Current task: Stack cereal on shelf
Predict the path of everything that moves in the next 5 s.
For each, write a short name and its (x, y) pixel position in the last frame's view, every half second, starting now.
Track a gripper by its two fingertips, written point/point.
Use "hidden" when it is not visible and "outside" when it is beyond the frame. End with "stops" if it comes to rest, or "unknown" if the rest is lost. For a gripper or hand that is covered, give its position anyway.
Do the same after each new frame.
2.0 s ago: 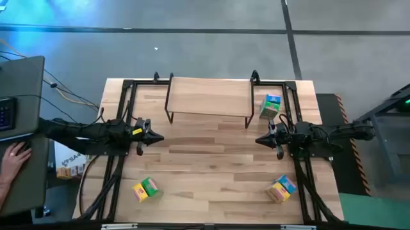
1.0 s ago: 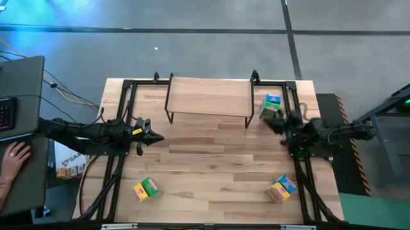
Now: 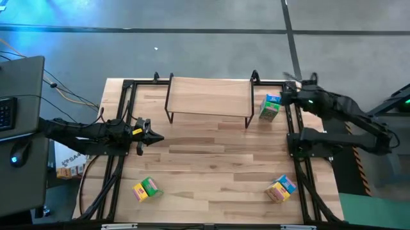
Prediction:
robot's right gripper: (278, 93)/(289, 94) (272, 111)/(281, 104) (271, 111)/(278, 103) (270, 112)/(276, 104) (271, 113)/(278, 104) (270, 114)/(277, 105) stops

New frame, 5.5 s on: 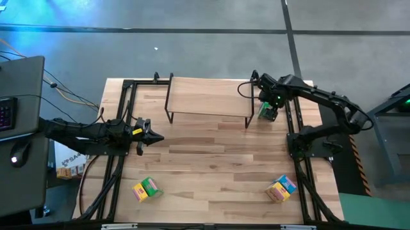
green cereal box: (267, 111) (267, 111) (268, 112) (266, 113) (264, 95) (258, 84) (245, 100) stops
robot's right gripper: (269, 114)/(274, 105) (268, 115)/(273, 106) (271, 115)/(274, 110) (270, 114)/(272, 109) (273, 90)/(276, 85) (265, 87)/(268, 82) (252, 103)/(254, 97) (253, 103)/(255, 97) (252, 104)/(254, 97) (249, 105)/(252, 96) (253, 106)/(255, 97)

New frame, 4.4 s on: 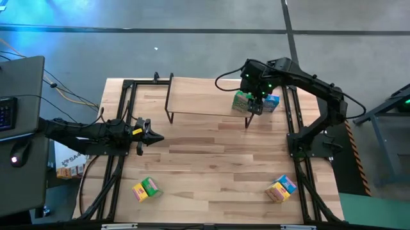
robot's right gripper: (249, 105)/(252, 96) (253, 106)/(255, 97) (257, 101)/(260, 92) (265, 113)/(268, 109) (247, 115)/(247, 115) (244, 110)/(244, 110) (245, 109)/(245, 109) (248, 110)/(248, 110) (249, 111)/(249, 111) (249, 113)/(249, 113) (254, 126)/(254, 126)

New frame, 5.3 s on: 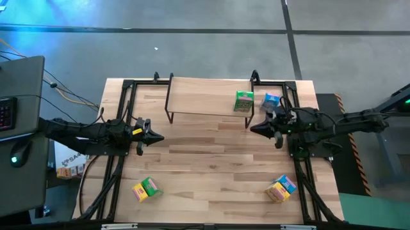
robot's left gripper: (164, 139)/(164, 139) (164, 137)/(164, 138) (157, 114)/(157, 114) (162, 110)/(163, 117) (159, 132)/(160, 142) (165, 159)/(158, 172) (168, 166)/(160, 178) (167, 166)/(158, 178) (166, 175)/(155, 186) (160, 181)/(149, 192) (158, 180)/(147, 190)
robot's right gripper: (250, 129)/(250, 129) (243, 132)/(243, 132) (242, 123)/(242, 123) stops

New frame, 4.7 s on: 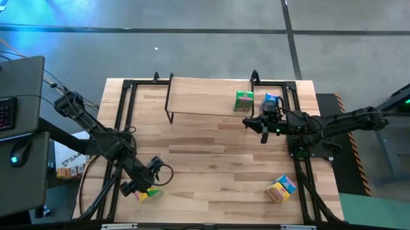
green cereal box: (152, 187) (152, 187) (152, 187) (152, 187) (152, 187) (155, 186) (168, 166) (188, 138) (210, 110) (214, 101) (212, 98)
robot's left gripper: (158, 181)/(147, 191) (157, 180)/(146, 190) (157, 179)/(146, 190) (157, 180)/(146, 190) (158, 179)/(149, 188) (157, 180)/(151, 187) (166, 162)/(161, 169) (195, 108)/(194, 117) (208, 101)/(209, 109) (211, 98)/(211, 105) (210, 94)/(211, 104)

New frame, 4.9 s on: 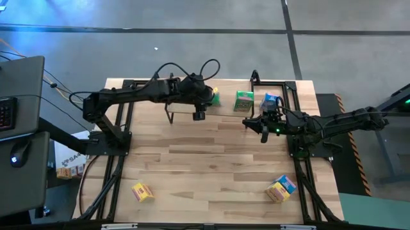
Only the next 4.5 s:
green cereal box: (212, 98) (212, 98) (211, 98) (211, 98) (211, 98) (211, 98) (211, 98) (213, 97) (217, 96) (220, 95)
robot's left gripper: (210, 95)/(211, 104) (211, 92)/(212, 104) (210, 84)/(212, 96) (203, 88)/(205, 92) (196, 102)/(196, 102) (197, 100)/(197, 100) (197, 101)/(197, 101) (202, 106)/(202, 106) (204, 102)/(204, 102) (211, 102)/(211, 102)

